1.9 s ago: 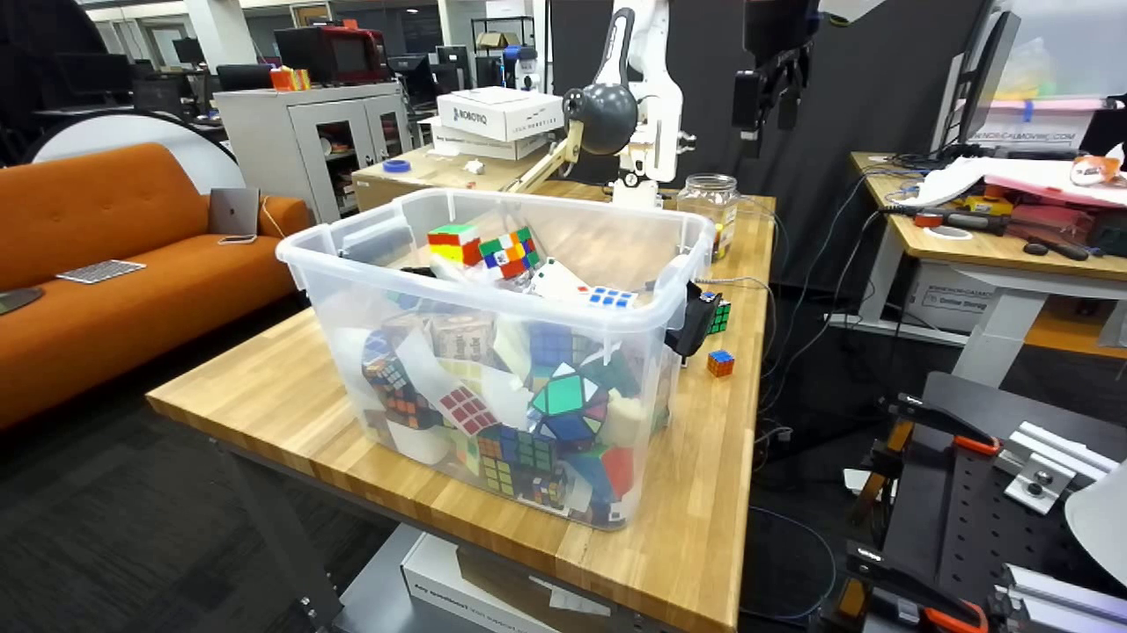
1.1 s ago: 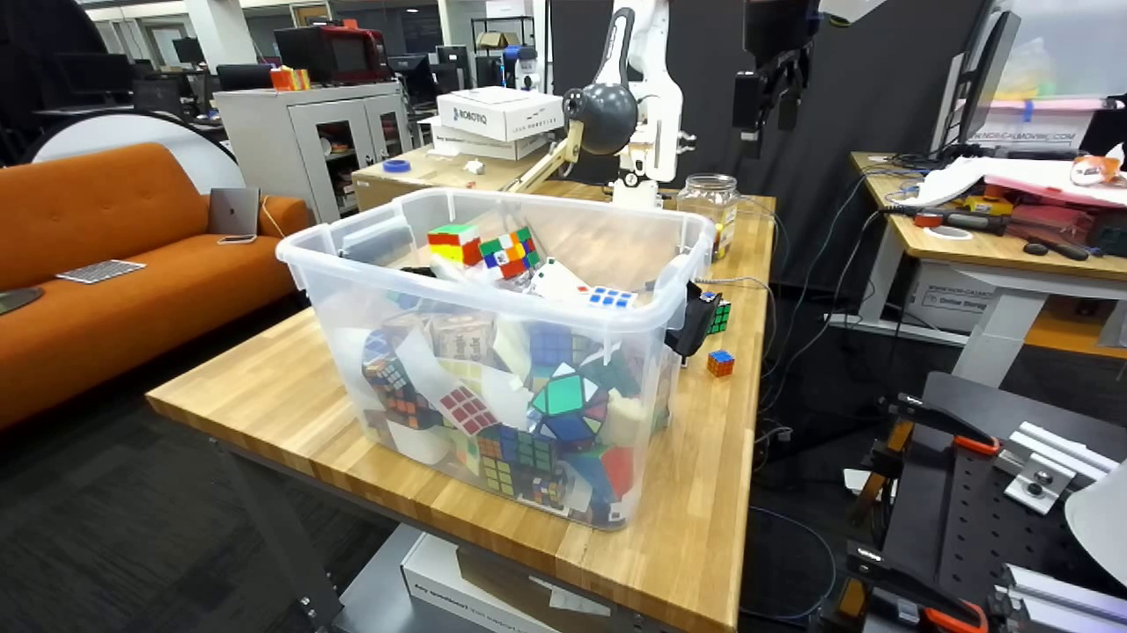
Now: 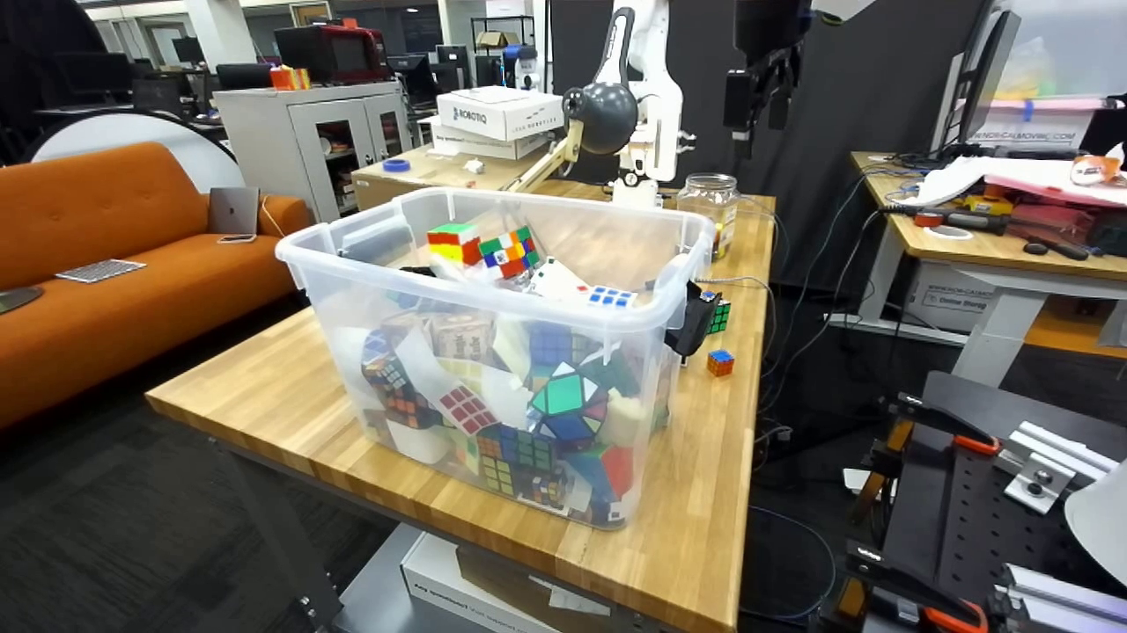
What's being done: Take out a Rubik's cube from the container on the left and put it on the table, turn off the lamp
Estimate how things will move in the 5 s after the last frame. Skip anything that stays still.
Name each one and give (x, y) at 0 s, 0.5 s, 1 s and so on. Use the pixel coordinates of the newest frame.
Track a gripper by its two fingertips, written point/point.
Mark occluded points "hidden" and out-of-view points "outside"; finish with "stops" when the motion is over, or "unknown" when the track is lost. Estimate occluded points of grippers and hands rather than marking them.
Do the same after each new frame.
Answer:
gripper: (773, 128)/(744, 155) (772, 128)/(744, 155) (688, 103)/(668, 133) (657, 107)/(639, 139) (658, 110)/(639, 142) (604, 119)/(579, 152) (575, 122)/(544, 157) (575, 124)/(543, 158) (538, 154)/(493, 177) (515, 167)/(466, 190) (523, 170)/(473, 192)

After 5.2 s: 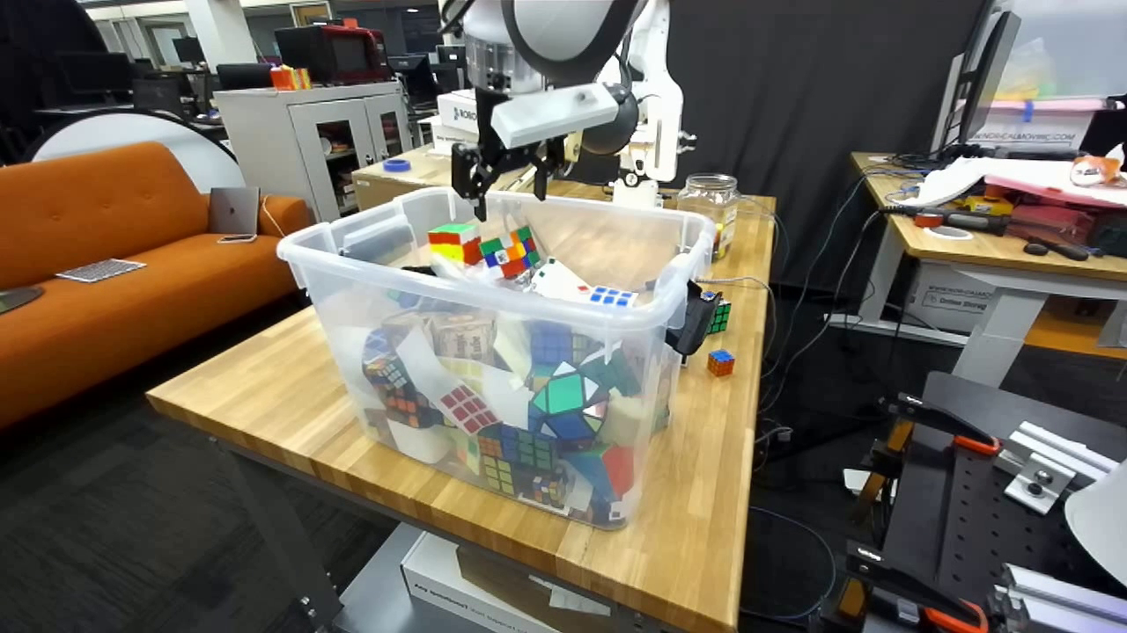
scrambled multicolour Rubik's cube: (511, 255) (503, 254) (495, 253) stops
gripper: (533, 195)/(480, 215) (513, 241)/(455, 257) (496, 233)/(436, 247) (501, 228)/(442, 242) (503, 227)/(445, 241) (490, 223)/(431, 235) (477, 213)/(420, 224) (487, 199)/(430, 206) (487, 201)/(429, 203) (484, 207)/(425, 208) (488, 214)/(428, 214)

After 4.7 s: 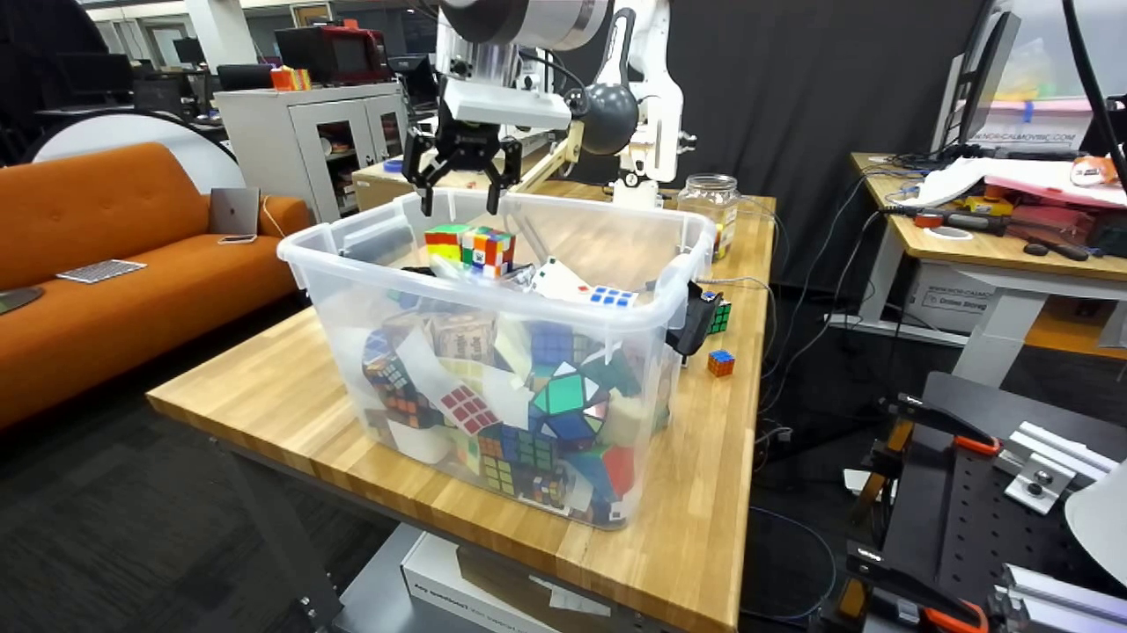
gripper: (487, 210)/(428, 212) (487, 214)/(424, 211) (514, 216)/(451, 213) (527, 236)/(463, 234) (529, 243)/(462, 238) (529, 245)/(462, 240) (532, 257)/(463, 254) (570, 269)/(503, 271) (585, 279)/(519, 282) (586, 280)/(520, 283) (619, 308)/(547, 319)

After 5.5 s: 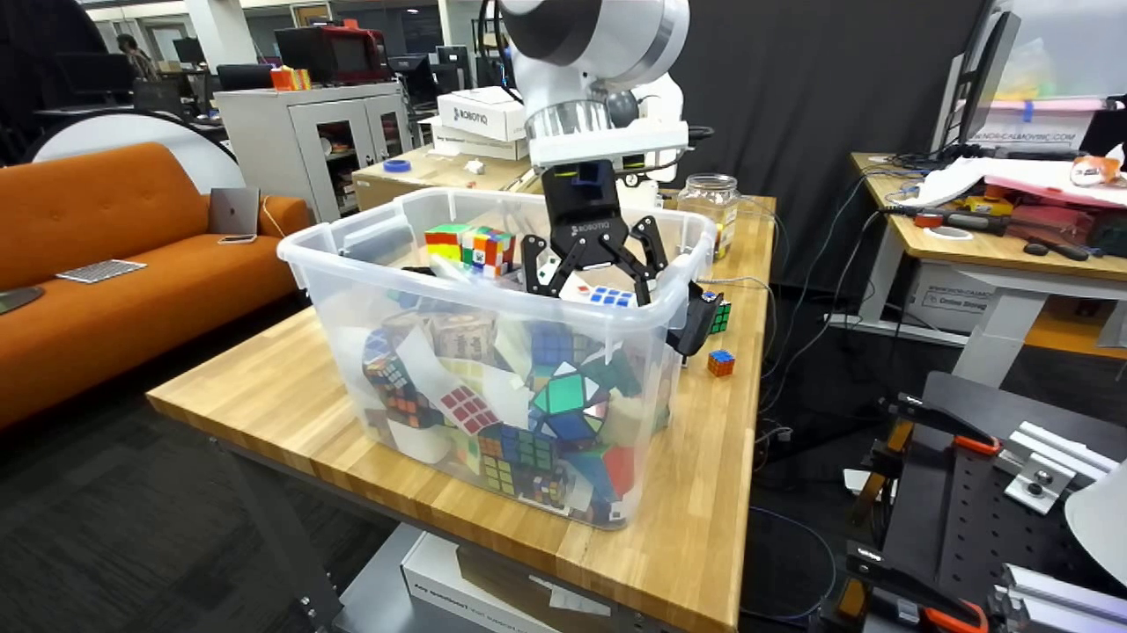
gripper: (643, 318)/(567, 334) (634, 342)/(554, 353) (637, 346)/(557, 359) (638, 339)/(559, 350) (638, 339)/(559, 350) (624, 342)/(547, 349) (619, 351)/(545, 358) (636, 336)/(564, 352) (645, 336)/(574, 359) (645, 347)/(576, 369) (644, 356)/(577, 376)

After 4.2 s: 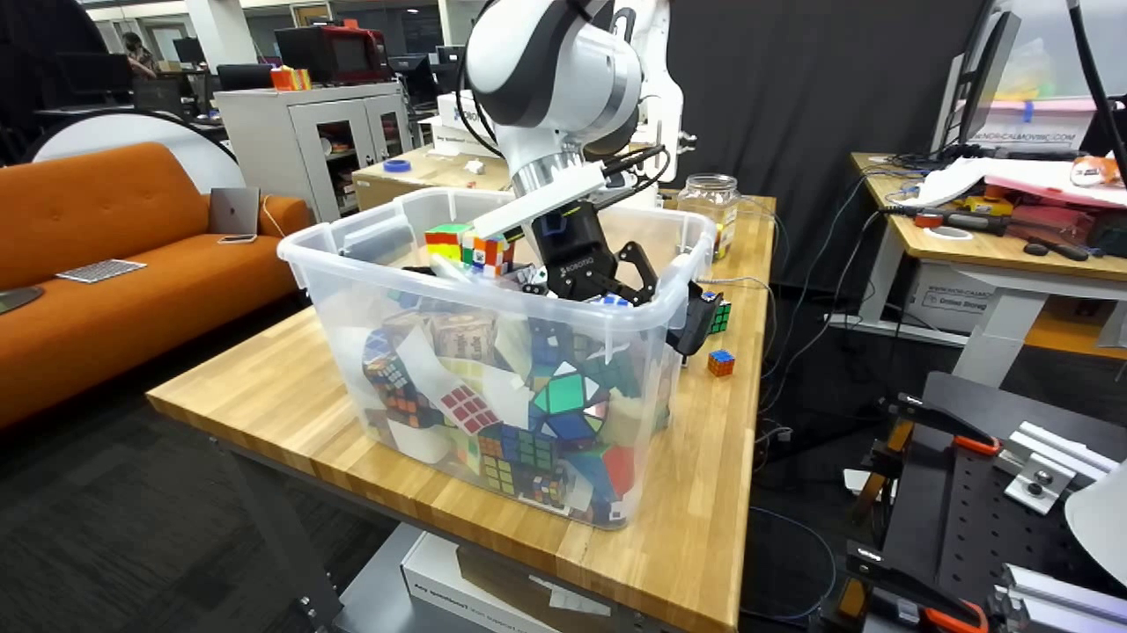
dark green Rubik's cube: (602, 364) (602, 365) (601, 365) (595, 362) (586, 355) (576, 347) (556, 319) (543, 257) (559, 191) (607, 148) (642, 134)
gripper: (645, 342)/(574, 364) (645, 350)/(577, 371) (644, 356)/(576, 377) (631, 365)/(585, 379) (622, 366)/(587, 376) (596, 334)/(560, 343) (571, 305)/(531, 312) (563, 252)/(520, 254) (580, 186)/(538, 182) (625, 144)/(586, 134) (660, 129)/(624, 119)

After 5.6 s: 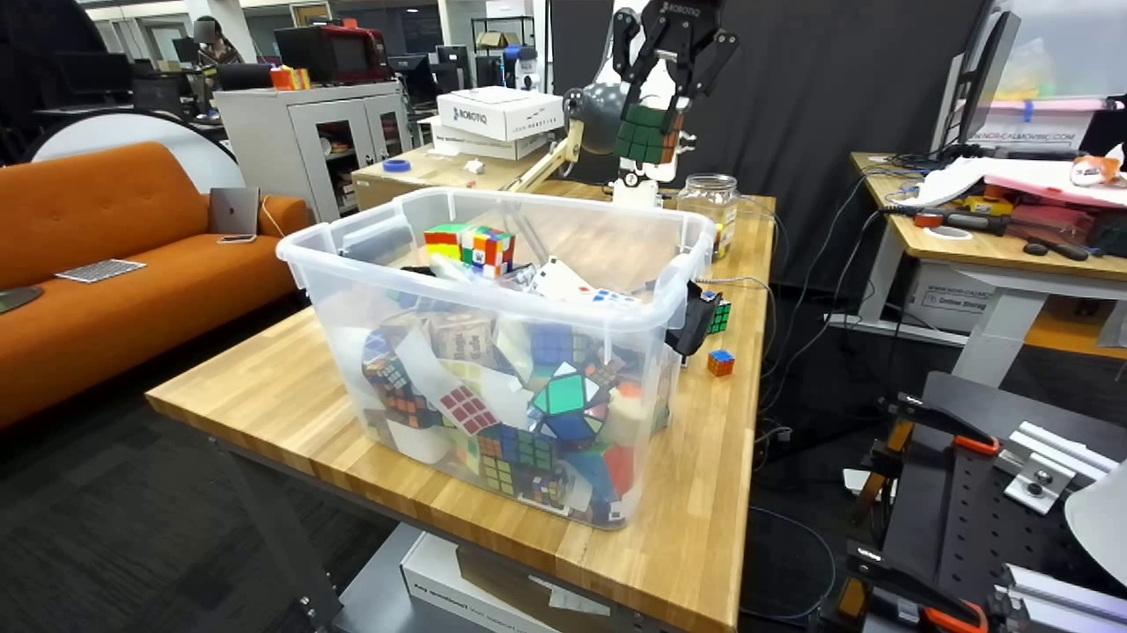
dark green Rubik's cube: (648, 134) (665, 137) (682, 141) (683, 148) (673, 158) (663, 168) (654, 183) (646, 196) (641, 205) (622, 227) (618, 264)
gripper: (663, 132)/(628, 121) (682, 135)/(653, 124) (697, 139)/(674, 127) (695, 140)/(673, 128) (692, 144)/(670, 131) (669, 166)/(649, 155) (650, 194)/(630, 185) (650, 195)/(631, 185) (647, 203)/(627, 194) (628, 226)/(605, 220) (627, 268)/(603, 264)

